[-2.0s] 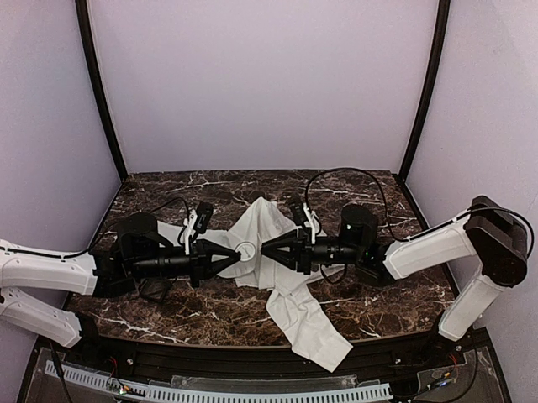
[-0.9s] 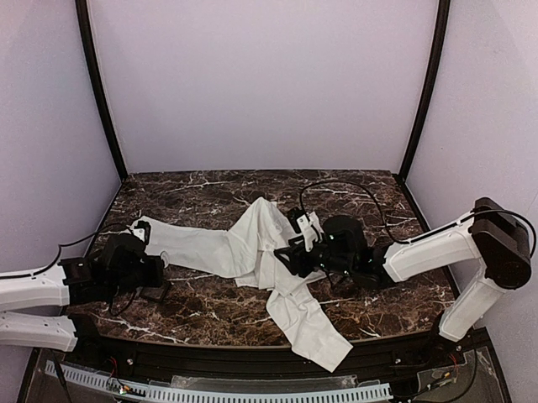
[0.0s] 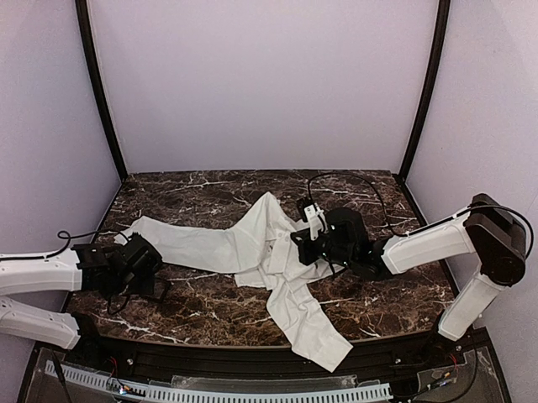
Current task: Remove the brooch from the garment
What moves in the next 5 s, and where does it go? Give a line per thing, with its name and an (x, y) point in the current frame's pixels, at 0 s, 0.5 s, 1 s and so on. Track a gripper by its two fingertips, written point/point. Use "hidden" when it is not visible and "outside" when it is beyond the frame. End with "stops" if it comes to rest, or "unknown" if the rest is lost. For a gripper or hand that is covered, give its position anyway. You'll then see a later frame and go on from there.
left gripper: (152, 284)/(152, 286) (154, 286)/(154, 289) (154, 286)/(154, 289) (161, 283)/(159, 294) (180, 277)/(174, 292) (212, 267)/(209, 275) (255, 265)/(253, 270) (284, 257)/(282, 262) (287, 249)/(286, 253) (277, 252)/(277, 255) (267, 264)/(267, 268)
right gripper: (290, 234)/(292, 238) (291, 233)/(292, 238) (289, 232)/(291, 236) (289, 232)/(291, 236) (287, 232)/(287, 237) (267, 241)/(253, 253) (297, 251)/(304, 274) (311, 256)/(320, 279) (309, 268)/(315, 287) (300, 273)/(308, 293) (295, 274)/(303, 294)

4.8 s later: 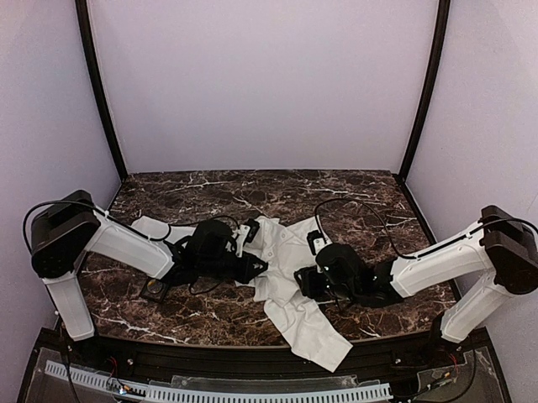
left gripper: (267, 264)/(267, 268) (268, 264)/(267, 267) (269, 265)/(269, 268) (251, 239)/(266, 253) (265, 241)/(283, 262) (276, 250)/(293, 272) (281, 260)/(297, 283) (288, 277)/(296, 296) (288, 285)/(284, 294) (285, 283)/(284, 290) (277, 269)/(286, 277)
right gripper: (294, 274)/(303, 294) (297, 276)/(304, 295) (300, 278)/(305, 296) (309, 258)/(313, 282) (314, 253)/(319, 270) (314, 259)/(320, 272) (315, 264)/(320, 277) (315, 264)/(322, 281) (312, 268)/(321, 287) (306, 282)/(317, 301) (305, 285)/(315, 307)

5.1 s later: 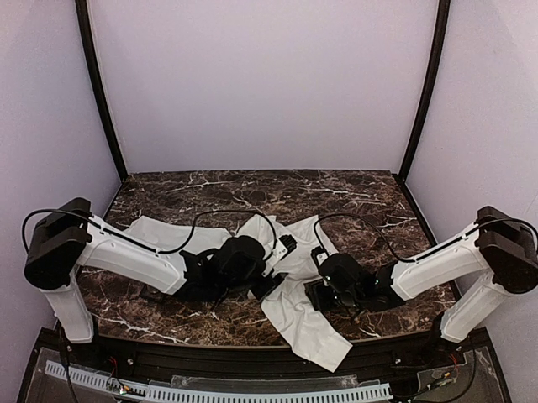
round green brooch with white back: hidden hidden (315, 294) hidden hidden hidden (330, 270) (310, 274) (291, 287) (285, 293) (284, 298)
left gripper: (276, 267)/(287, 275) (272, 255)/(289, 273) (268, 250)/(289, 272) (265, 249)/(286, 269) (261, 248)/(283, 267) (257, 245)/(279, 265) (253, 245)/(274, 267) (261, 261)/(273, 284) (270, 275)/(276, 293) (277, 288)/(279, 297) (280, 294)/(280, 299)
right gripper: (305, 285)/(315, 308) (310, 286)/(319, 308) (313, 286)/(321, 308) (309, 288)/(319, 312) (309, 290)/(318, 312) (319, 289)/(324, 302) (327, 270)/(328, 276) (309, 268)/(309, 271) (292, 280)/(292, 284) (285, 286)/(285, 290) (283, 288)/(283, 292)

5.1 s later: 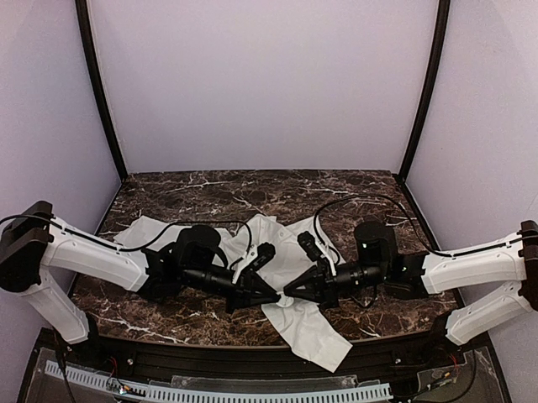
round green brooch with white back: (284, 299) (281, 292) (280, 278) (280, 277) (279, 280) (277, 278) (274, 274) (274, 270) (273, 268) (272, 266) (269, 263)
left gripper: (280, 296)/(280, 299) (277, 290)/(277, 293) (275, 277)/(275, 281) (274, 277)/(274, 280) (273, 279)/(273, 282) (272, 277)/(272, 280) (270, 273)/(270, 277) (269, 269)/(269, 272) (268, 267)/(268, 270) (267, 265)/(267, 269) (265, 263)/(265, 266)
right gripper: (283, 289)/(283, 292) (286, 278)/(283, 292) (287, 280)/(283, 297) (289, 275)/(279, 292) (286, 277)/(278, 289) (280, 280)/(276, 286) (274, 279)/(274, 283) (273, 274)/(272, 278) (272, 272)/(272, 276) (272, 270)/(271, 274) (269, 267)/(268, 271)

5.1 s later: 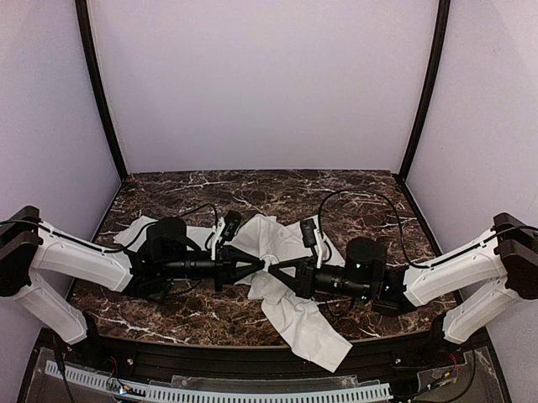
white shirt: (266, 270) (266, 270) (266, 270) (266, 270) (266, 270) (270, 260) (293, 240) (339, 242) (335, 250) stops
round green brooch with white back: (269, 263) (269, 263) (270, 264) (260, 262) (228, 237) (204, 230) (195, 227) (188, 228) (194, 232) hidden hidden
left gripper: (265, 263)/(265, 266) (265, 263)/(265, 266) (266, 265)/(266, 269) (257, 264)/(257, 267) (226, 240)/(226, 243) (202, 233)/(202, 236) (194, 229)/(194, 233) (187, 230)/(187, 233) (193, 233)/(193, 237) (198, 242)/(198, 245) (204, 245)/(203, 248)
right gripper: (269, 266)/(268, 270) (270, 265)/(269, 269) (275, 261)/(270, 269) (279, 251)/(277, 270) (261, 248)/(274, 271) (266, 221)/(271, 232) (313, 168)/(314, 174) (372, 169)/(373, 175) (366, 206)/(364, 223) (351, 216)/(352, 240) (358, 215)/(361, 242)

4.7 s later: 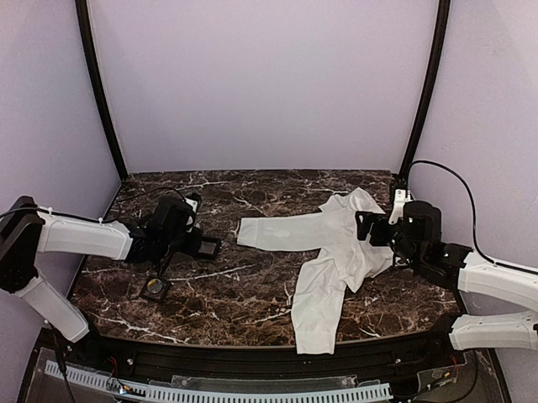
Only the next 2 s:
left gripper: (200, 243)/(199, 247) (206, 246)/(205, 249) (208, 247)/(207, 250) (217, 241)/(213, 251) (216, 227)/(211, 245)

